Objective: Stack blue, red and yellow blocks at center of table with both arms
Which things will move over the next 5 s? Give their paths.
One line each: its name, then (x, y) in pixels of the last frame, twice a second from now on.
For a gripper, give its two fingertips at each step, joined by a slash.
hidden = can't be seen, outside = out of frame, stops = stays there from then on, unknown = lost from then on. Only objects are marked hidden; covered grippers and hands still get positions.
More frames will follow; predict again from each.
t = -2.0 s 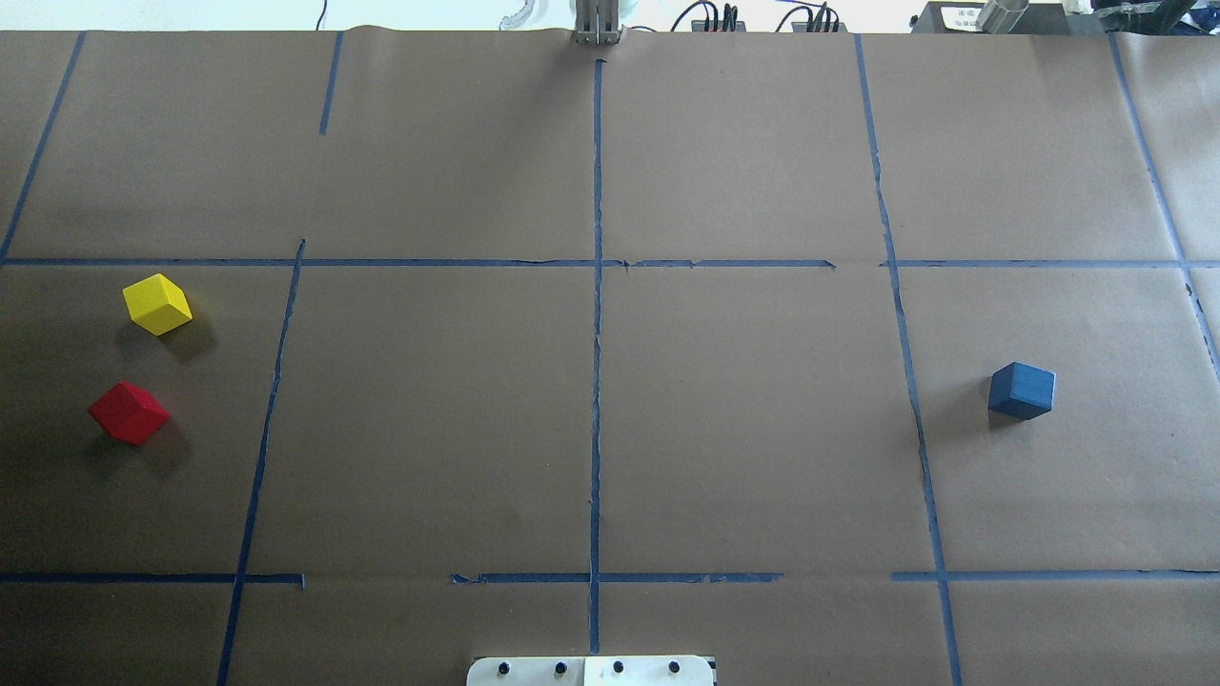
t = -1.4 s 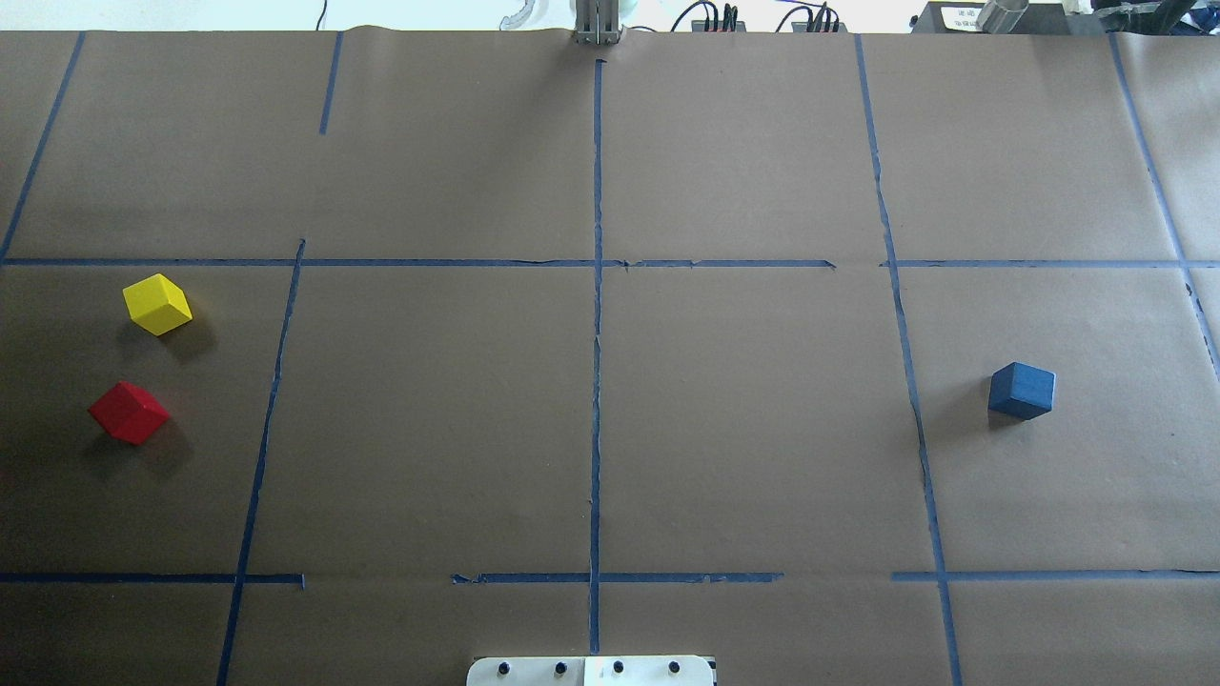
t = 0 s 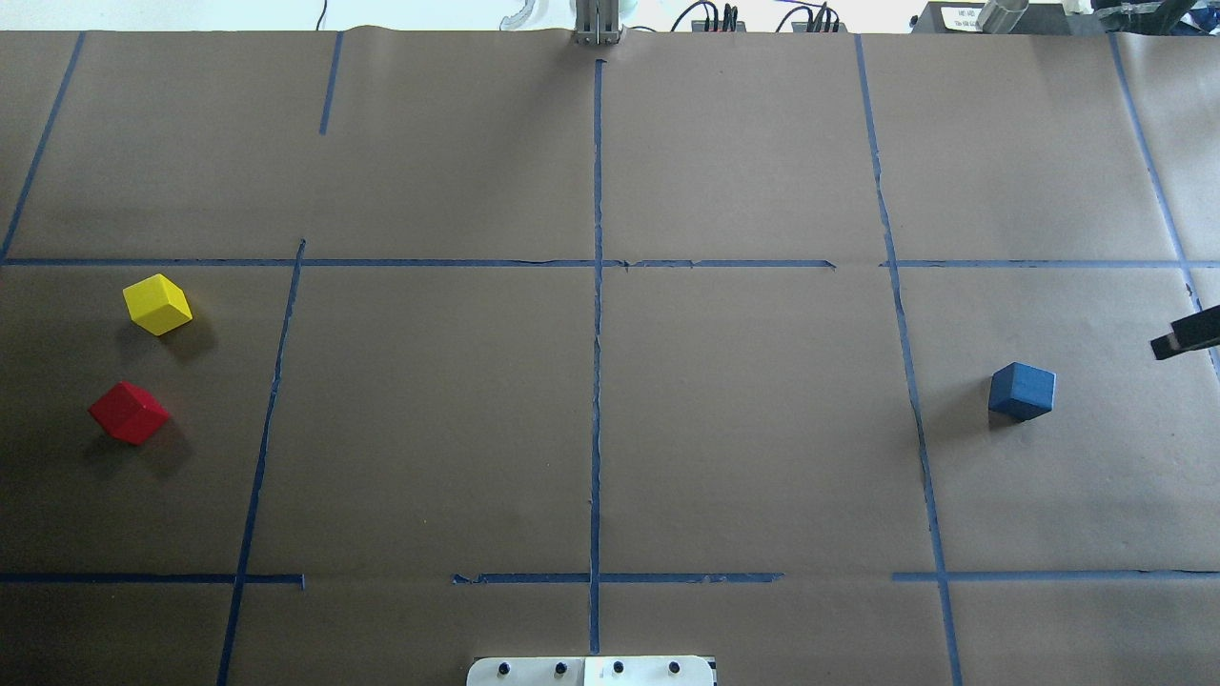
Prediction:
blue block: (1022, 391) (1022, 391) (1022, 391) (1022, 391) (1020, 390) (980, 384) (829, 379) (658, 385) (610, 387) (599, 390) (592, 397)
robot's right gripper: (1162, 353)/outside (1020, 350)/(1091, 363) (1002, 365)/(1074, 380) (995, 382)/(1067, 395) (996, 388)/(1065, 400) (982, 380)/(1024, 388) (791, 376)/(832, 386) (624, 376)/(666, 388) (589, 384)/(630, 393) (583, 387)/(624, 394) (573, 398)/(615, 405)

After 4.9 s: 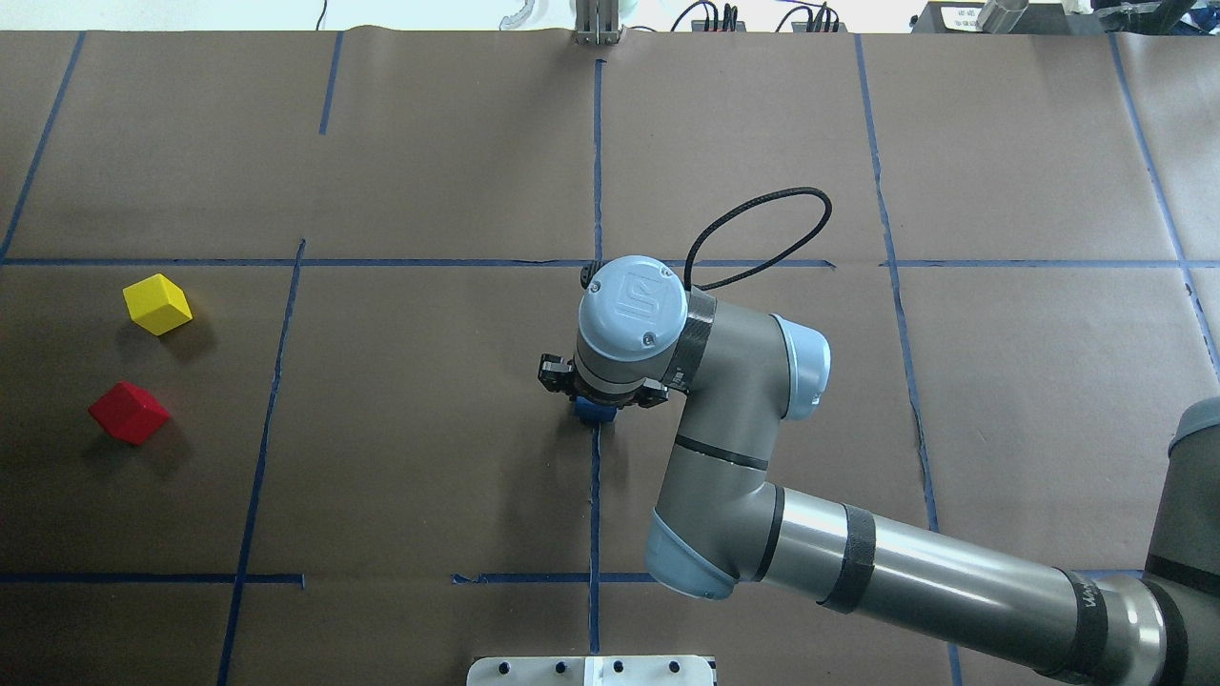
red block: (130, 414) (130, 414) (130, 414) (130, 414) (130, 414) (130, 414) (133, 412) (166, 405) (284, 367) (435, 369) (519, 375)
robot's left gripper: outside outside outside outside/(15, 376) (62, 363)/(112, 400) (100, 379)/(147, 421) (108, 396)/(151, 435) (125, 408)/(153, 432) (269, 364)/(302, 378) (438, 364)/(481, 374) (553, 374)/(597, 384)
robot's right gripper: (576, 397)/(617, 403) (547, 388)/(618, 398) (593, 355)/(671, 371) (739, 323)/(817, 349) (808, 332)/(886, 357) (811, 332)/(890, 358) (813, 332)/(891, 358) (812, 332)/(890, 358) (829, 323)/(906, 350) (857, 312)/(935, 342) (872, 314)/(950, 343)

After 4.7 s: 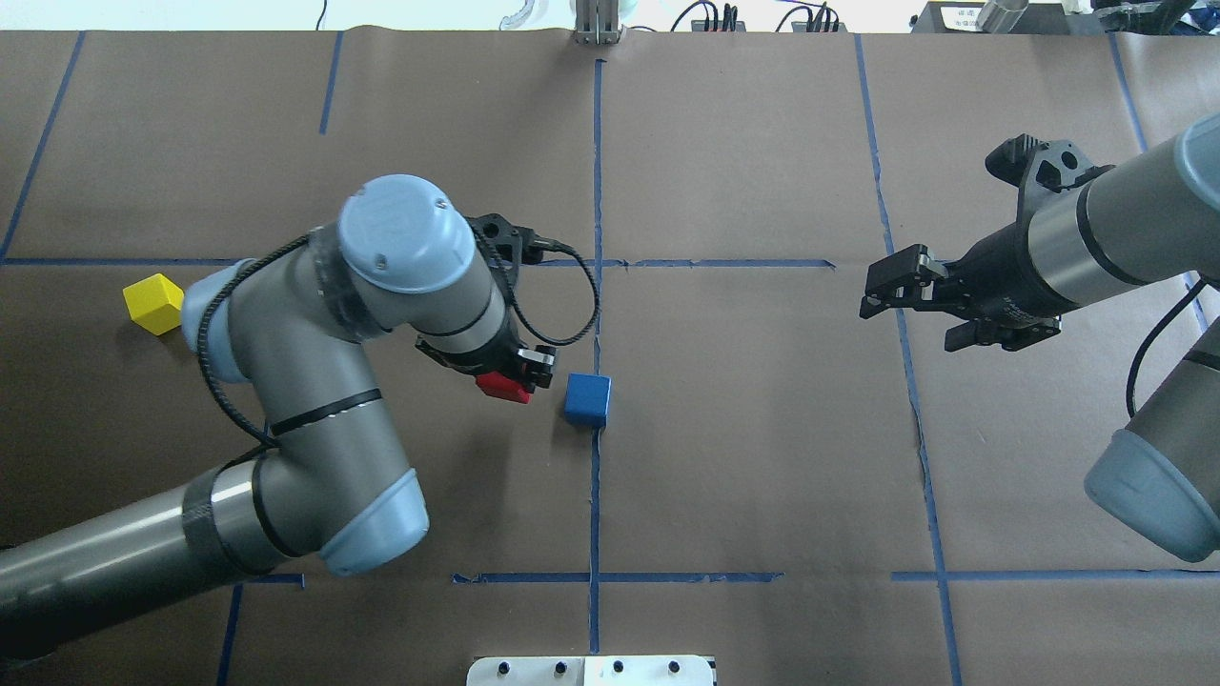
red block: (507, 375) (530, 375) (553, 374) (576, 373) (583, 381) stops
robot's left gripper: (499, 376)/(542, 386) (568, 372)/(612, 381) (562, 375)/(605, 385) (560, 377)/(603, 385) (565, 384)/(608, 392) (566, 389)/(609, 397) (563, 388)/(612, 396) (553, 382)/(628, 394) (490, 361)/(573, 377) (288, 299)/(369, 320) (104, 281)/(179, 293)

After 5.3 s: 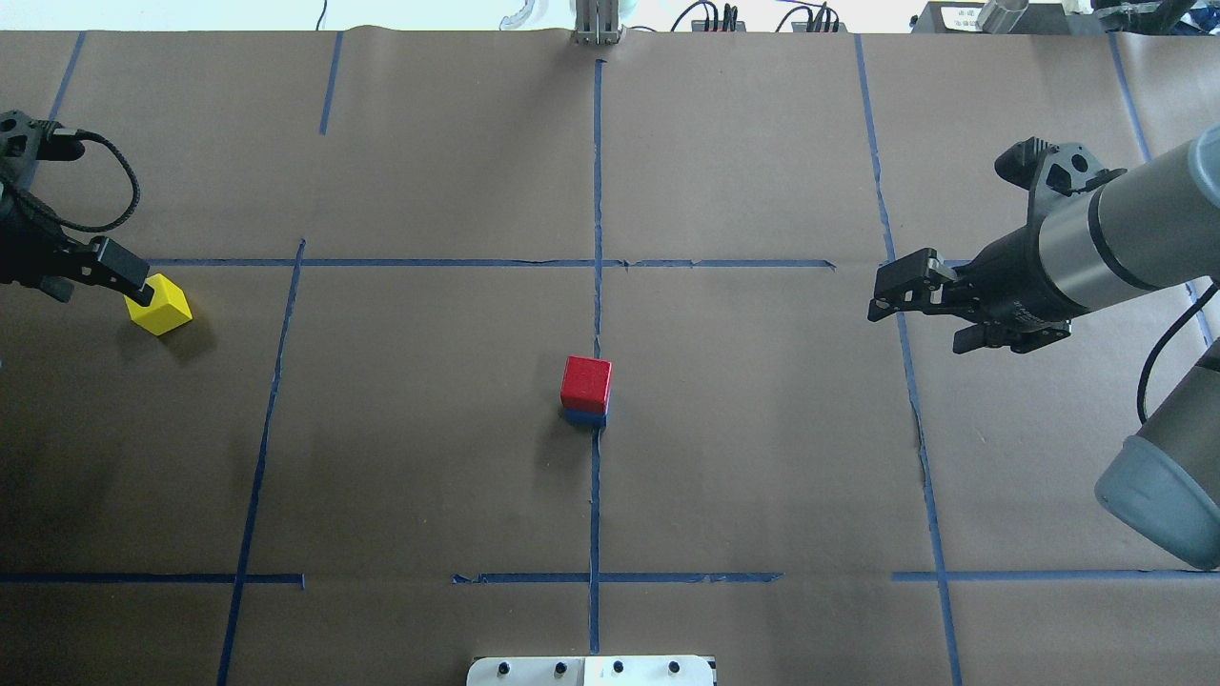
yellow block: (158, 305) (158, 305) (158, 305) (161, 304) (175, 277) (300, 258) (477, 290) (529, 307) (568, 357) (577, 365) (582, 365)
robot's left gripper: (71, 299)/(146, 300) (86, 312)/(156, 286) (110, 313)/(177, 284) (129, 331)/(190, 306) (163, 302)/(203, 288) (289, 263)/(327, 256) (459, 310)/(503, 311) (526, 336)/(572, 341) (549, 376)/(596, 383) (555, 393)/(602, 401) (558, 386)/(605, 394)

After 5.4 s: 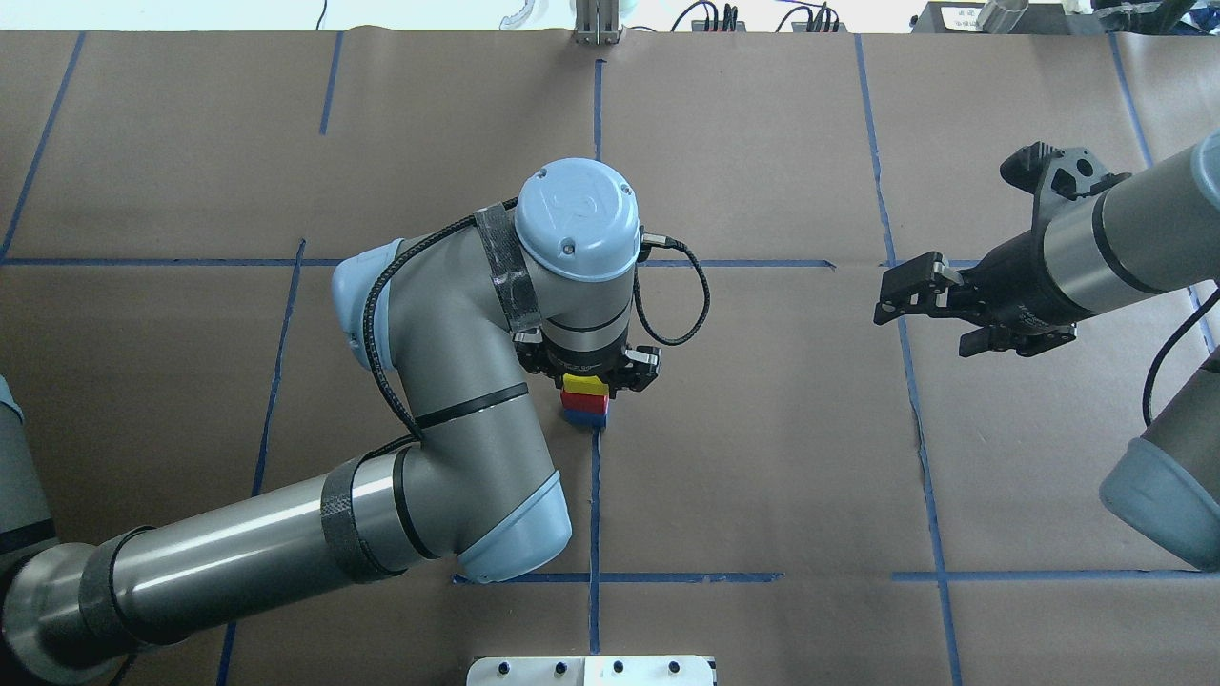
robot's left gripper: (564, 383)/(610, 392) (559, 385)/(606, 393) (548, 380)/(622, 393) (512, 369)/(596, 383) (337, 339)/(423, 360) (89, 302)/(168, 340) outside outside outside outside outside
robot's right gripper: (879, 317)/(957, 346) (880, 317)/(957, 346) (879, 317)/(956, 345) (884, 311)/(962, 341) (969, 297)/(1048, 319) (1133, 317)/(1214, 315) outside outside outside outside outside

